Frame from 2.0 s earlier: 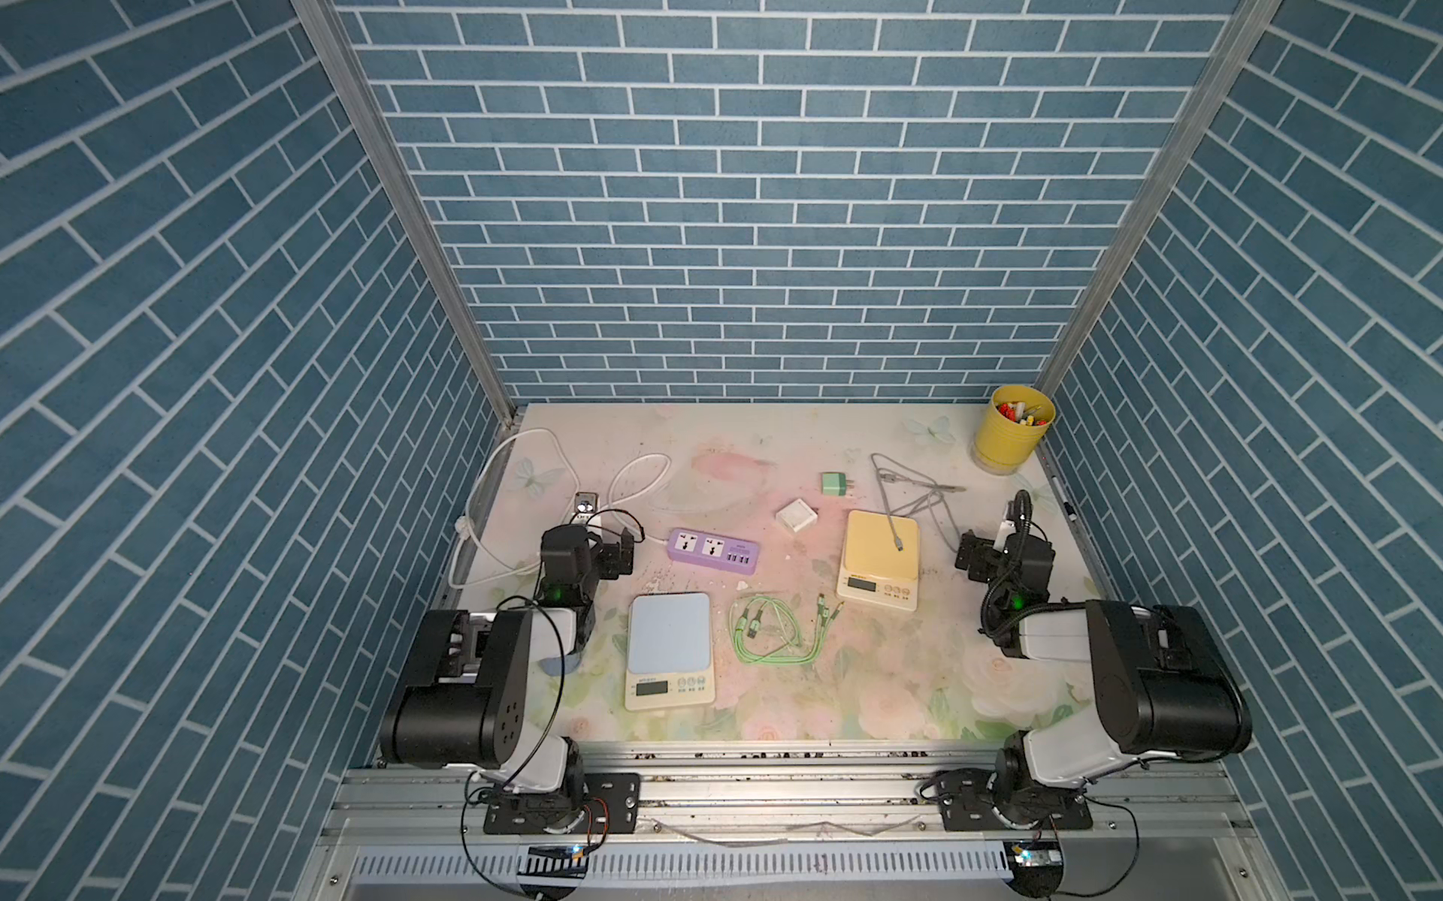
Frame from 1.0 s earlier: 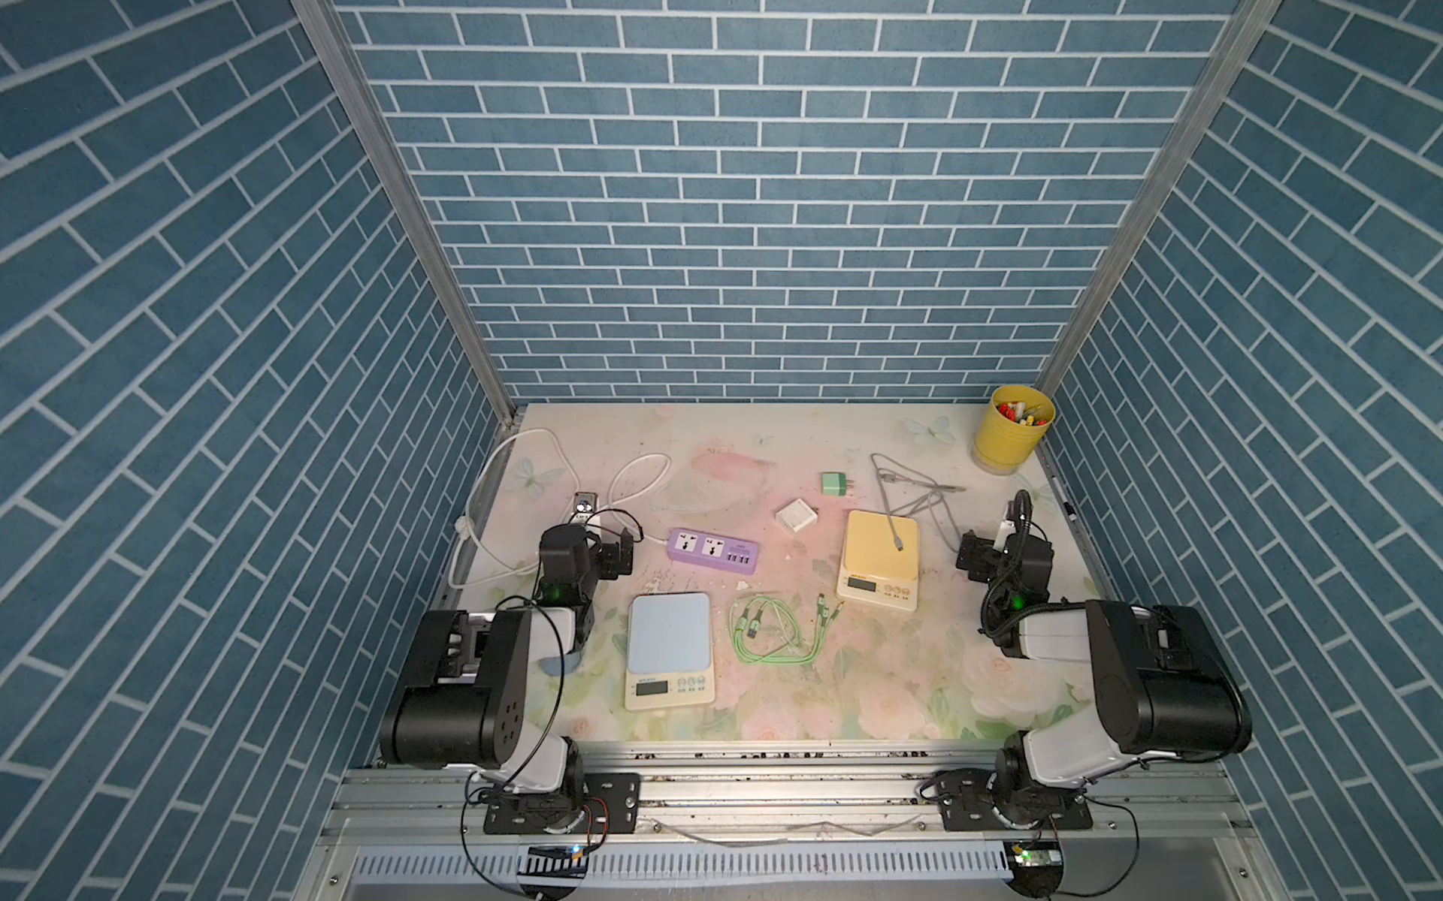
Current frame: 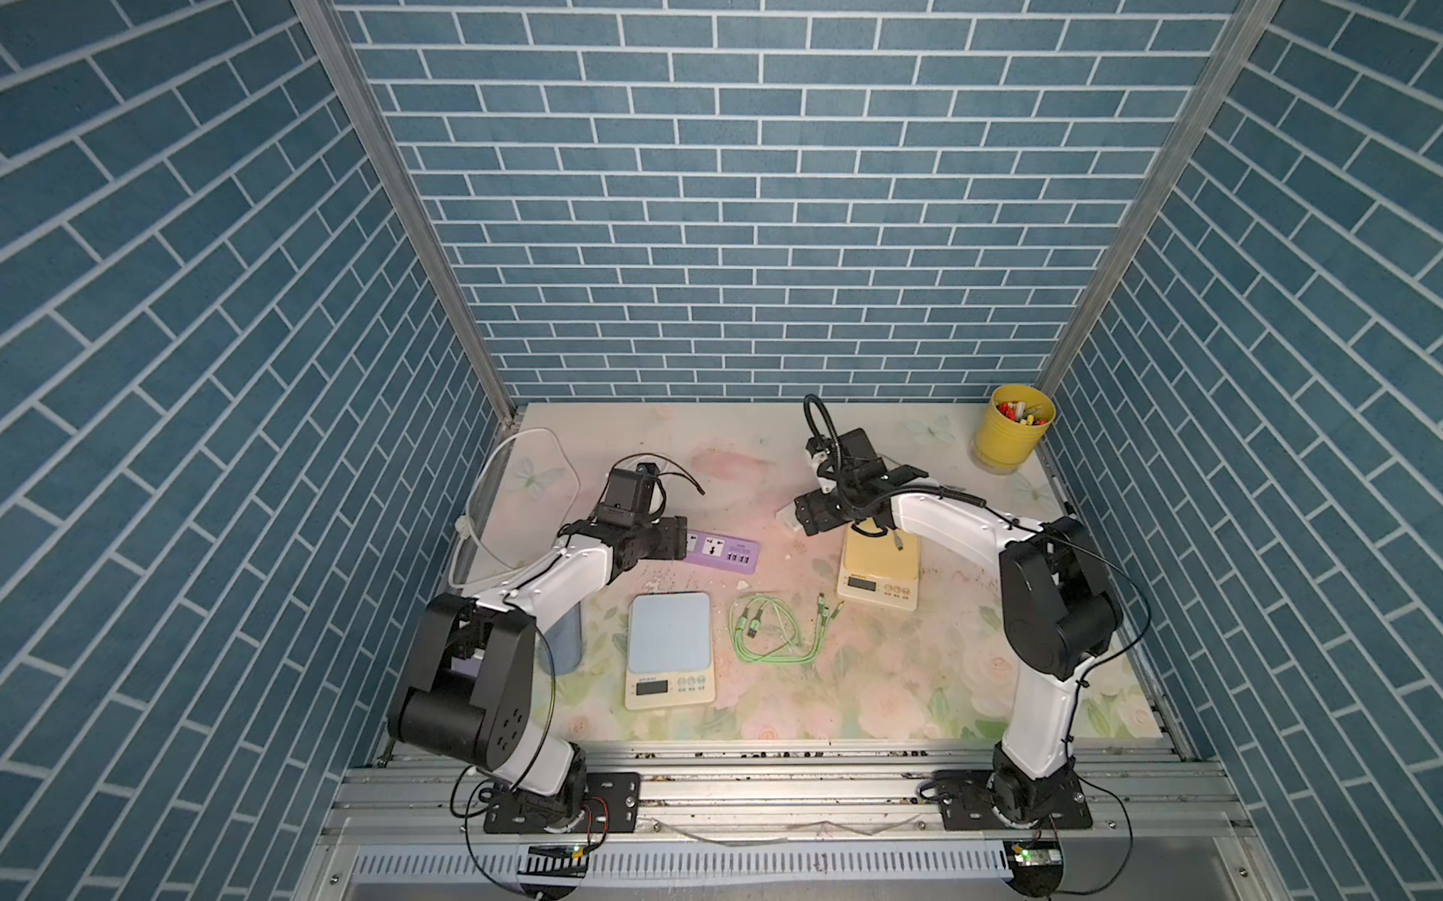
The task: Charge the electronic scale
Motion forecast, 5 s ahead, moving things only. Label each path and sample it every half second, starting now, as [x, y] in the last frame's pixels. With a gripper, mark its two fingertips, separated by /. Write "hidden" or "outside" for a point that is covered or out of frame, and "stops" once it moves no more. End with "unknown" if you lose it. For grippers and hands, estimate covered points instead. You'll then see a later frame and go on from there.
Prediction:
white USB charger: [796, 516] [796, 516] [789, 512] [783, 499] [778, 484] [777, 481] [778, 484] hidden hidden hidden hidden
robot's left gripper: [644, 534]/[685, 536] [695, 574]/[722, 577] [723, 544]/[751, 549] [700, 521]/[743, 541] [706, 485]/[750, 523] [753, 474]/[786, 521] [778, 478]/[797, 505] [708, 479]/[736, 493] [667, 504]/[697, 504] [669, 518]/[698, 516] [687, 506]/[715, 508]
robot's right gripper: [801, 515]/[841, 499] [794, 529]/[833, 512] [782, 520]/[818, 504] [785, 530]/[814, 517] [787, 498]/[812, 494] [779, 498]/[798, 499] [773, 503]/[791, 507] [783, 480]/[819, 483] [767, 518]/[798, 522] [756, 518]/[784, 521] [754, 530]/[782, 532]

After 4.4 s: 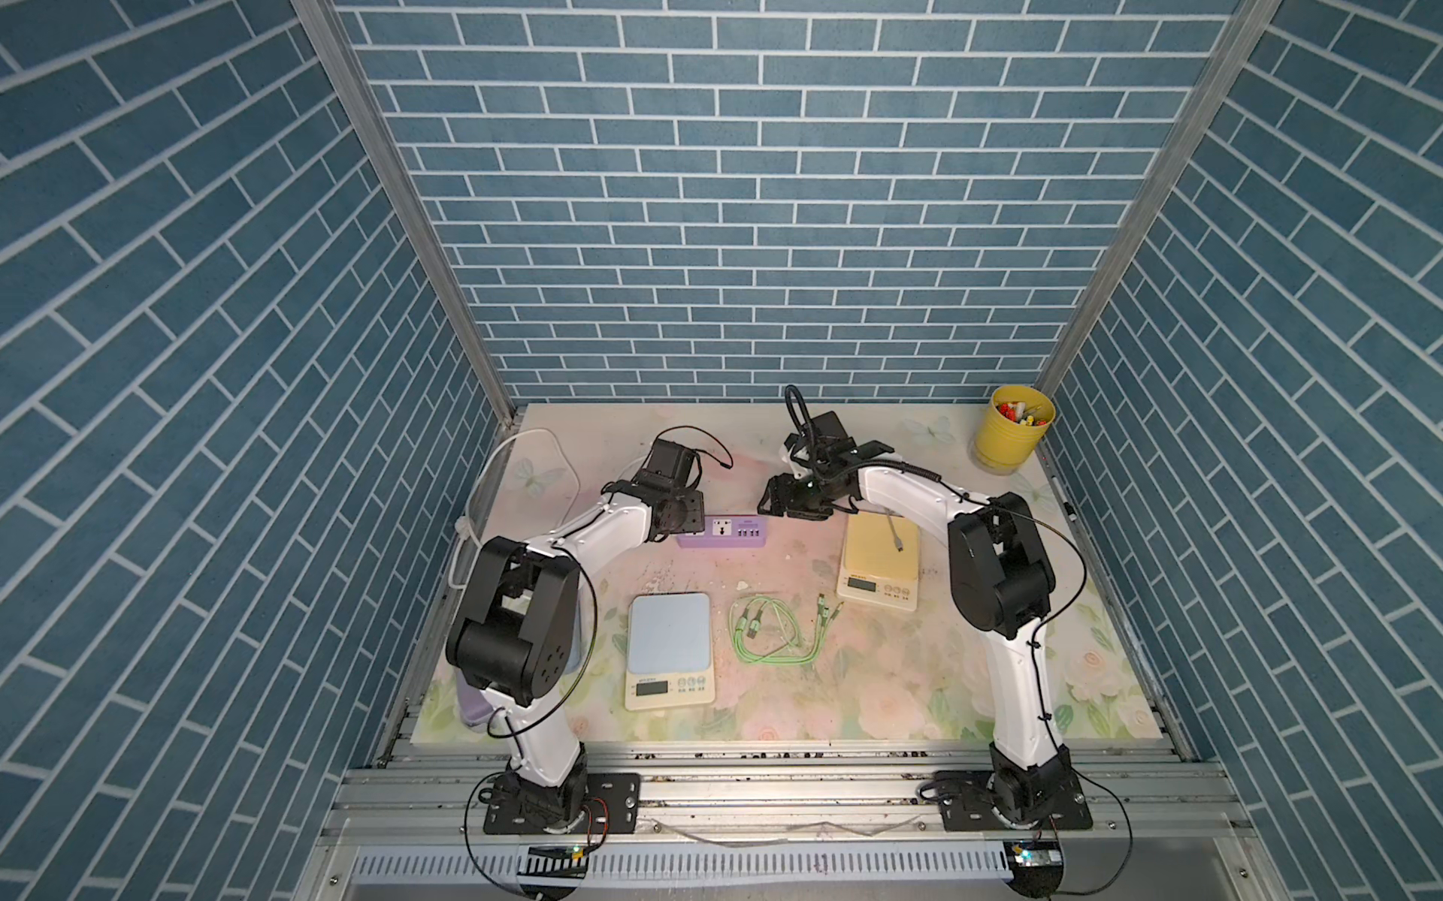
robot's left gripper: [668, 516]/[697, 514] [684, 509]/[712, 510] [688, 505]/[713, 511] [715, 497]/[735, 511] [742, 495]/[751, 521] [756, 503]/[763, 532] [753, 502]/[763, 533] [701, 475]/[746, 500] [729, 484]/[761, 495] [741, 480]/[759, 485] [730, 483]/[746, 487]
robot's right gripper: [758, 511]/[786, 514] [754, 530]/[782, 532] [754, 530]/[782, 532] [758, 525]/[786, 529] [764, 478]/[788, 488] [742, 504]/[762, 517] [736, 511]/[749, 522] [752, 496]/[768, 512] [744, 470]/[756, 489] [733, 468]/[744, 489] [737, 470]/[755, 497]

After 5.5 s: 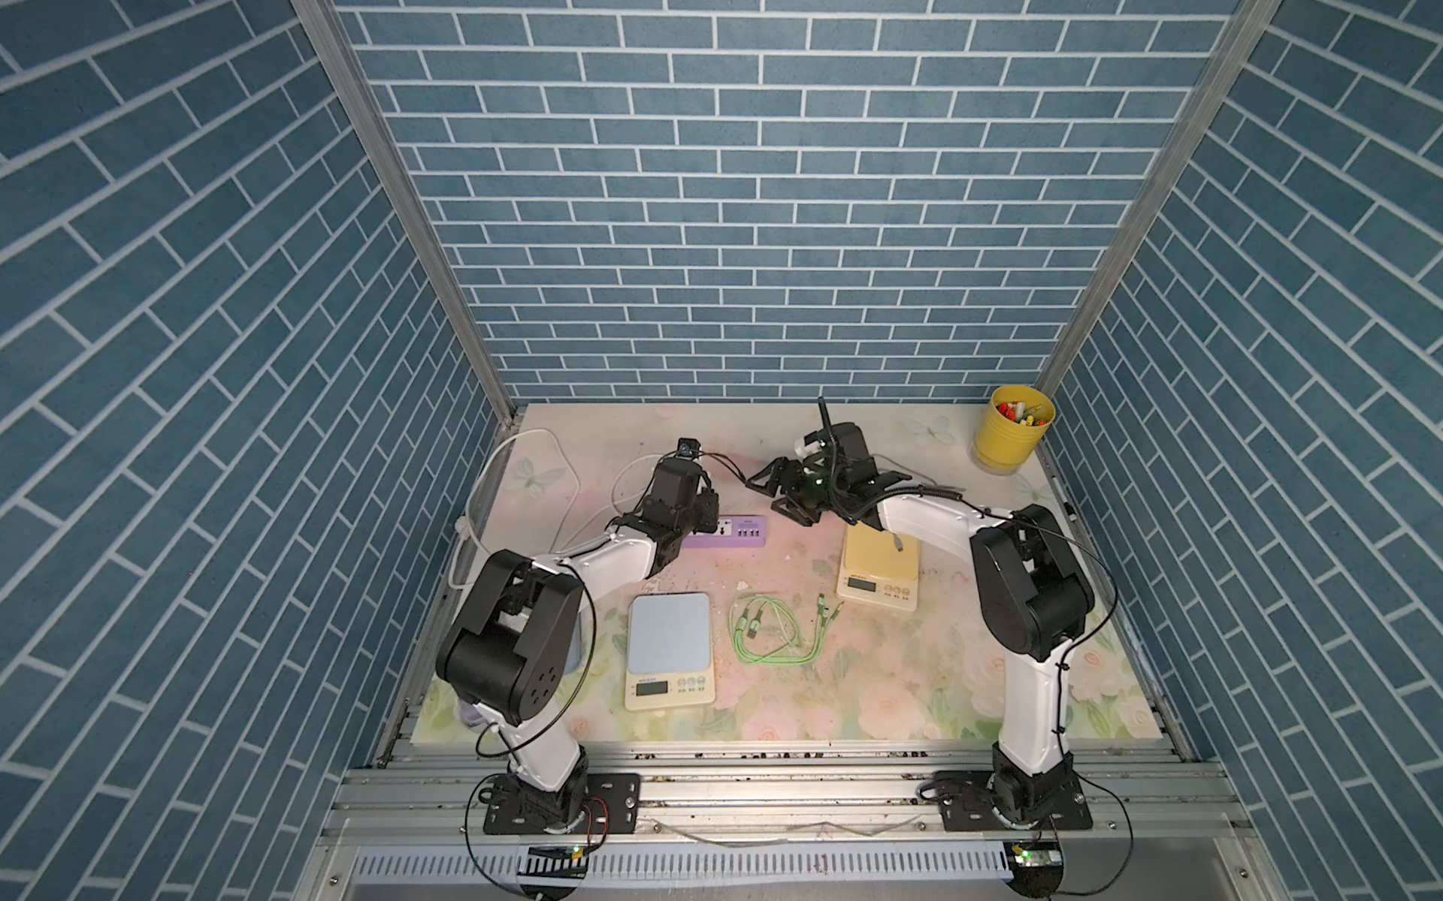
purple power strip: [721, 532] [721, 532] [721, 532] [728, 529] [732, 534] [748, 537] [760, 538] stops
robot's left gripper: [694, 493]/[710, 495] [686, 503]/[702, 503] [684, 507]/[700, 506] [690, 508]/[707, 506] [694, 513]/[711, 512] [712, 515]/[728, 515] [734, 510]/[750, 513] [731, 516]/[755, 523] [721, 530]/[752, 540] [718, 517]/[739, 522] [728, 519]/[740, 521]
robot's right gripper: [748, 483]/[771, 505] [746, 501]/[769, 520] [745, 505]/[768, 524] [748, 520]/[772, 539] [753, 520]/[774, 537] [737, 469]/[766, 488] [730, 487]/[756, 506] [731, 504]/[746, 515] [728, 508]/[743, 518] [731, 504]/[747, 516] [733, 499]/[754, 512]

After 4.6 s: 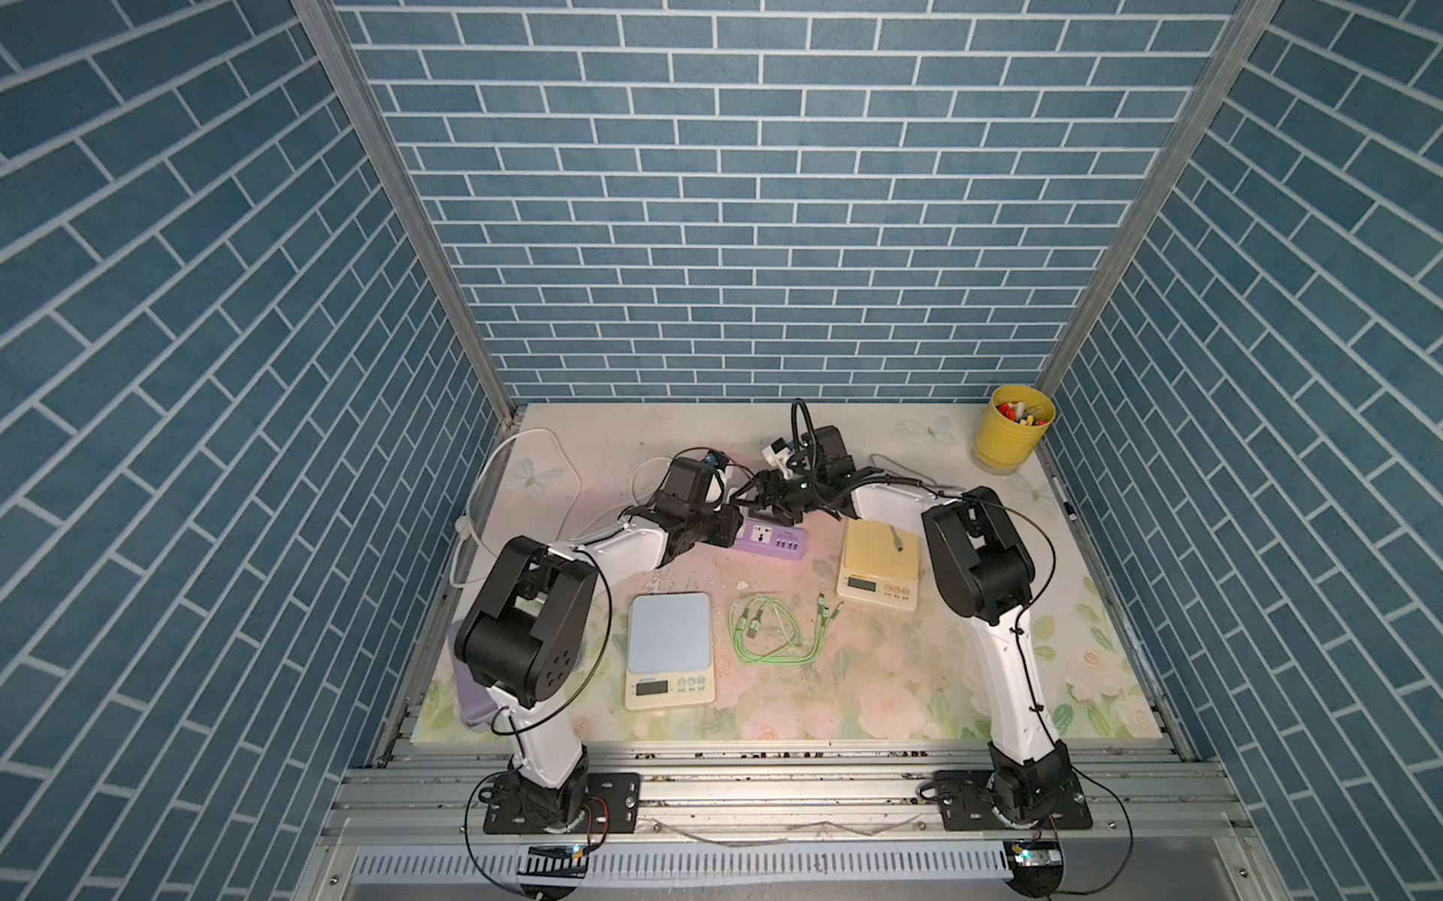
green charging cable: [778, 628] [778, 628] [778, 628] [778, 628] [778, 628] [781, 624] [783, 606] stops
robot's left gripper: [722, 516]/[741, 520] [728, 523]/[739, 525] [716, 516]/[737, 522] [725, 556]/[738, 564] [706, 585]/[721, 594] [701, 584]/[718, 594] [703, 548]/[722, 558] [719, 537]/[738, 546] [730, 564]/[752, 571] [716, 579]/[734, 587] [737, 613]/[759, 625]
robot's right gripper: [731, 503]/[749, 515] [734, 498]/[756, 512] [751, 492]/[780, 503] [782, 543]/[814, 544] [783, 624]/[815, 608] [805, 610]/[806, 609] [826, 557]/[828, 556] [786, 608]/[797, 599] [765, 628]/[773, 622] [772, 625]/[779, 620] [768, 603]/[777, 599]

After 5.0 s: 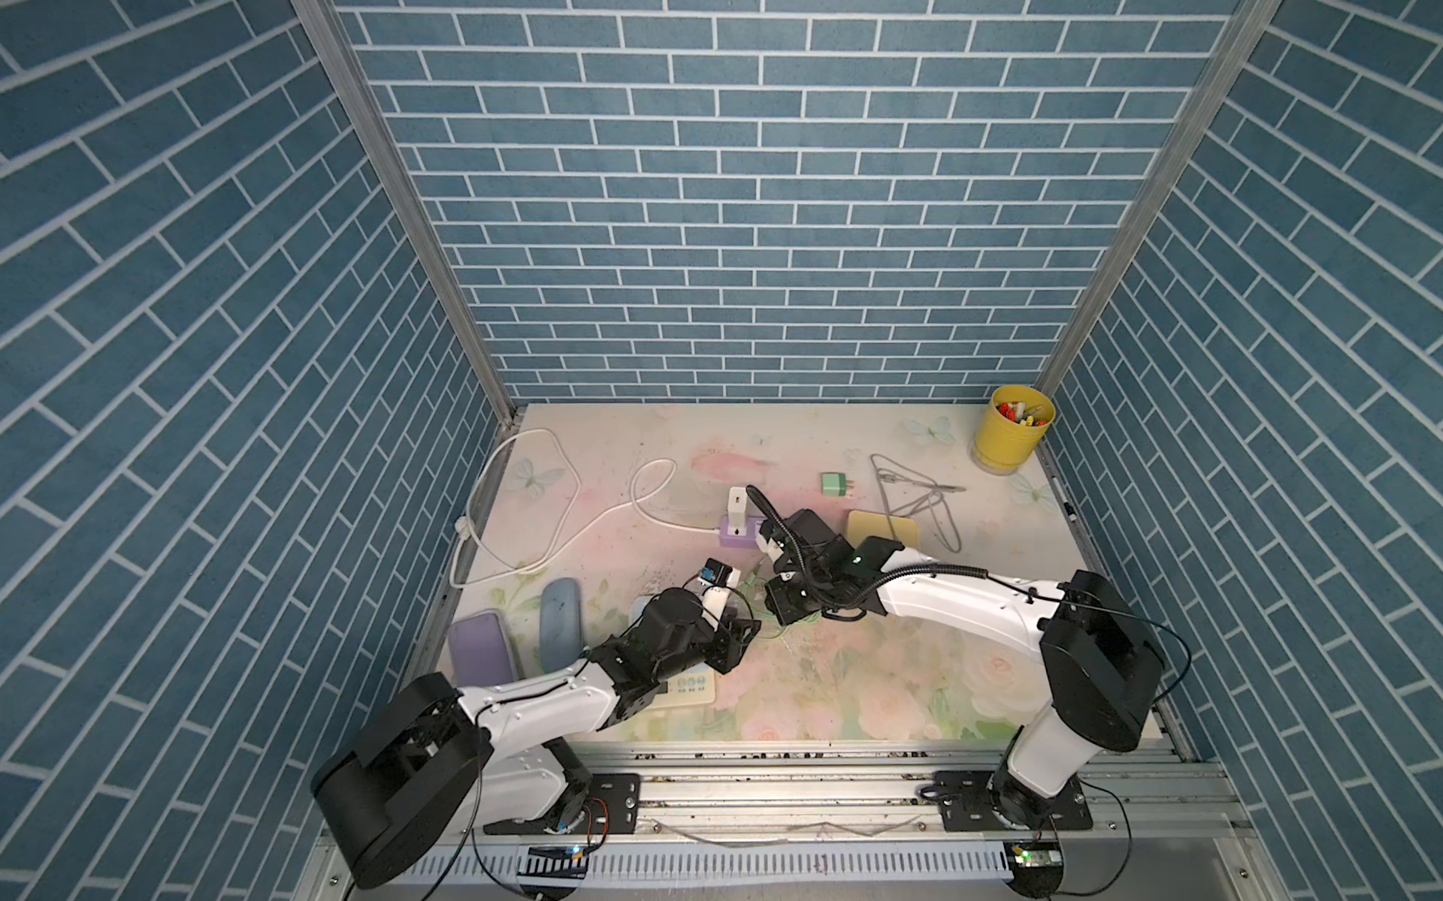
green charging cable: [776, 599] [785, 601] [788, 603] [778, 601] [777, 604] [787, 602] [803, 590] stops
robot's left gripper: [737, 613]/[759, 625] [762, 603]/[782, 613] [740, 585]/[763, 595] [701, 590]/[727, 603] [692, 595]/[719, 607] [690, 572]/[720, 586] [721, 479]/[751, 495] [757, 488]/[778, 510] [772, 495]/[779, 504] [764, 490]/[765, 491] [772, 507]/[773, 509]
robot's right gripper: [768, 603]/[777, 599] [783, 584]/[792, 582] [829, 584]/[841, 584] [797, 600]/[812, 600] [793, 610]/[801, 610] [827, 576]/[829, 576] [823, 508]/[825, 507] [830, 485]/[831, 485] [819, 485]/[821, 484] [820, 490]/[846, 478] [782, 489]/[795, 468]

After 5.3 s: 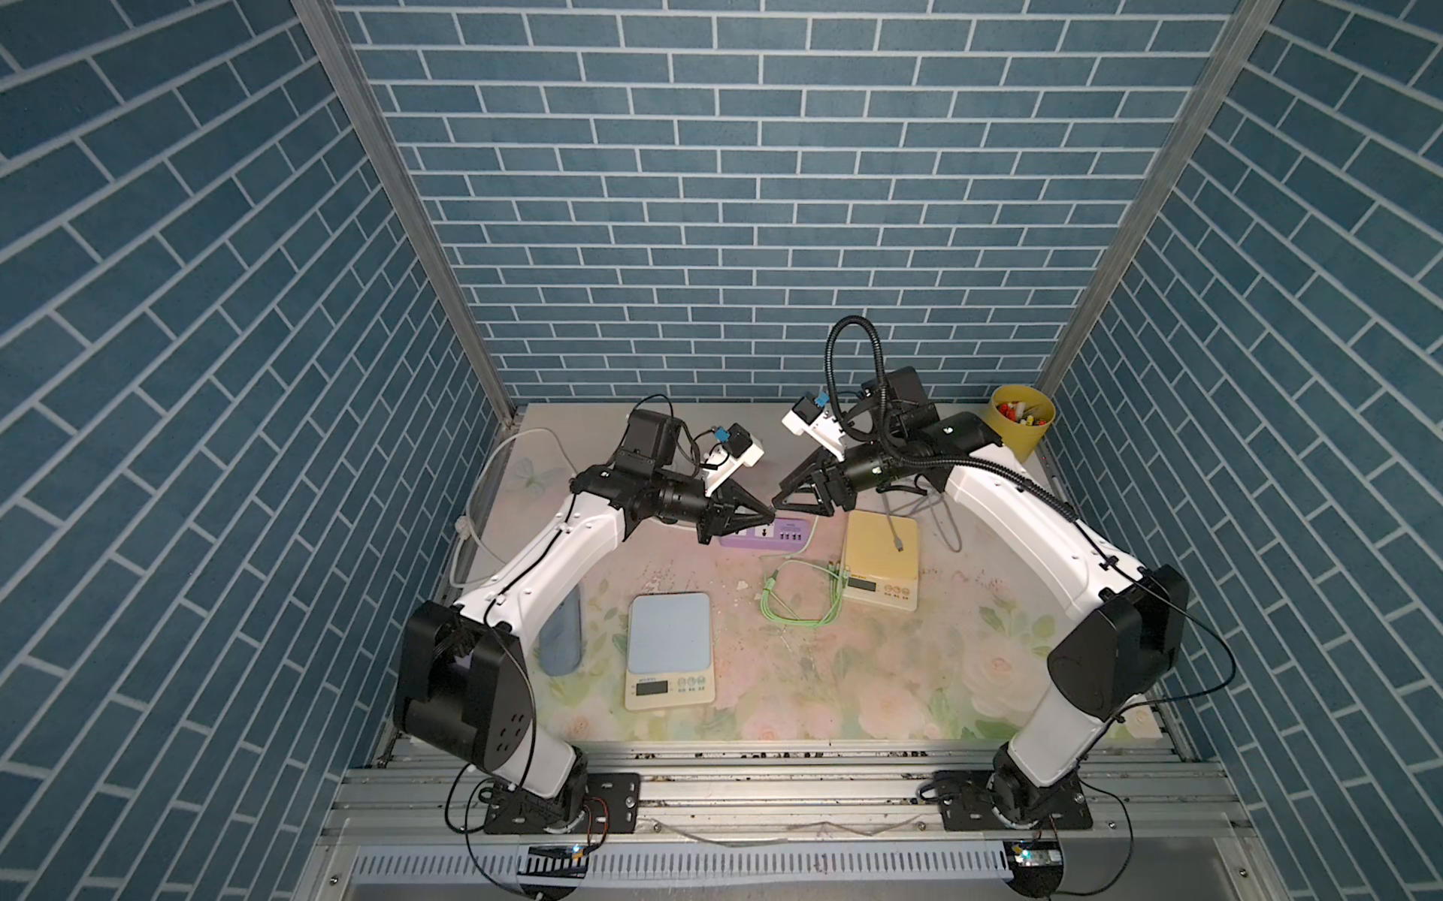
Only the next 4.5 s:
robot's left gripper: [772, 515]/[772, 516] [742, 500]/[743, 501] [740, 490]/[742, 492] [735, 488]/[737, 489] [740, 492]/[742, 494] [736, 502]/[739, 505] [673, 474]/[711, 490] [683, 504]/[707, 503] [689, 517]/[710, 512] [689, 521]/[710, 515]
robot's right gripper: [775, 503]/[783, 488] [806, 454]/[828, 456] [761, 471]/[780, 480] [750, 474]/[767, 483] [746, 469]/[754, 474] [745, 480]/[748, 481] [767, 469]/[770, 469] [735, 462]/[738, 462] [732, 477]/[735, 476] [733, 482]/[736, 481]

